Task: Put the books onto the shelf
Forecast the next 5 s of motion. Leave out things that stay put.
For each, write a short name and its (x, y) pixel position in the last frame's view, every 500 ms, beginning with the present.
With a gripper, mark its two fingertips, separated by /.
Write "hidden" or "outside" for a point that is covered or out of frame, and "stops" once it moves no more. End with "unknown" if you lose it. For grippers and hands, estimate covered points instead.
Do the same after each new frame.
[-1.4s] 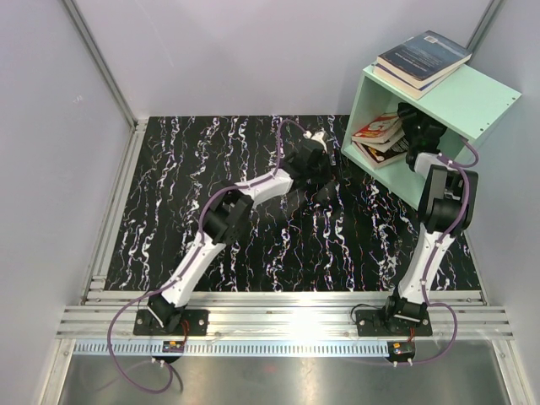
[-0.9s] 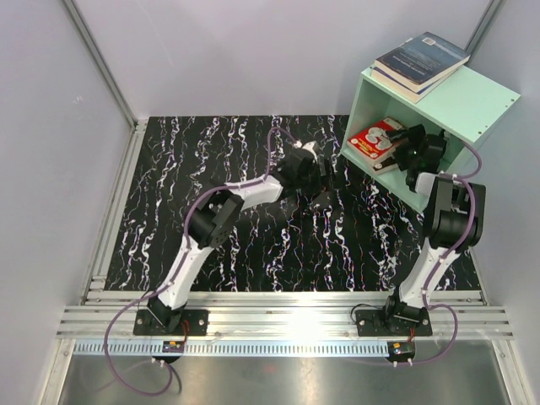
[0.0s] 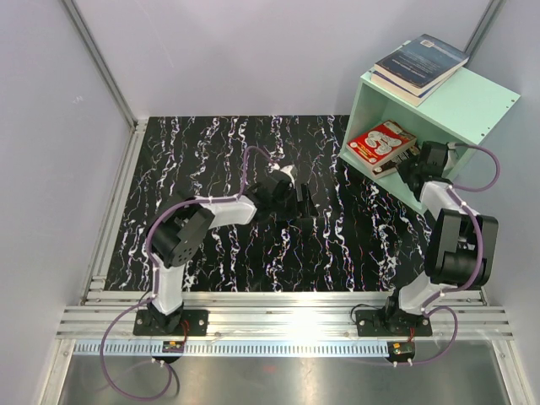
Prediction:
red paperback book: (381, 143) (381, 143) (377, 141) (376, 141) (376, 141) (376, 139) (378, 137) (369, 146) (371, 146) (373, 145) (387, 139)
black paperback book: (389, 154) (388, 154) (384, 149) (381, 148) (379, 146) (378, 144) (378, 143) (374, 145) (374, 145) (375, 145) (381, 143)
robot's left gripper: (298, 217)/(318, 214) (298, 218)/(317, 216) (299, 218)/(317, 216) (300, 217)/(317, 216) (296, 221)/(313, 220) (298, 220)/(315, 219) (299, 219)/(316, 218) (299, 218)/(316, 217) (298, 208)/(319, 206) (335, 181)/(338, 181) (346, 156)/(362, 144)
robot's right gripper: (400, 166)/(400, 166) (409, 173)/(409, 173) (406, 158)/(406, 158) (401, 150)/(401, 150) (398, 157)/(399, 158) (403, 158)/(403, 158) (400, 149)/(400, 149) (386, 159)/(399, 180) (372, 187)/(389, 209) (403, 192)/(409, 199) (401, 208)/(407, 214)

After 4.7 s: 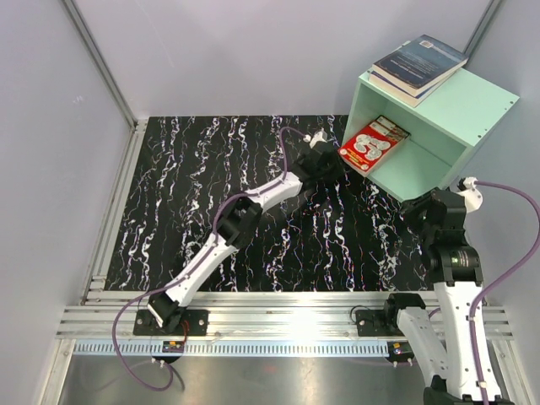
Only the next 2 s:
red paperback book: (374, 145) (389, 140) stops
robot's left gripper: (346, 169)/(351, 167) (333, 163)/(348, 151) (270, 191)/(291, 184) (213, 197)/(238, 200) (180, 212)/(209, 207)
robot's right gripper: (403, 202)/(409, 208) (396, 208)/(401, 214) (377, 192)/(396, 207) (381, 213)/(401, 226) (389, 217)/(411, 230)

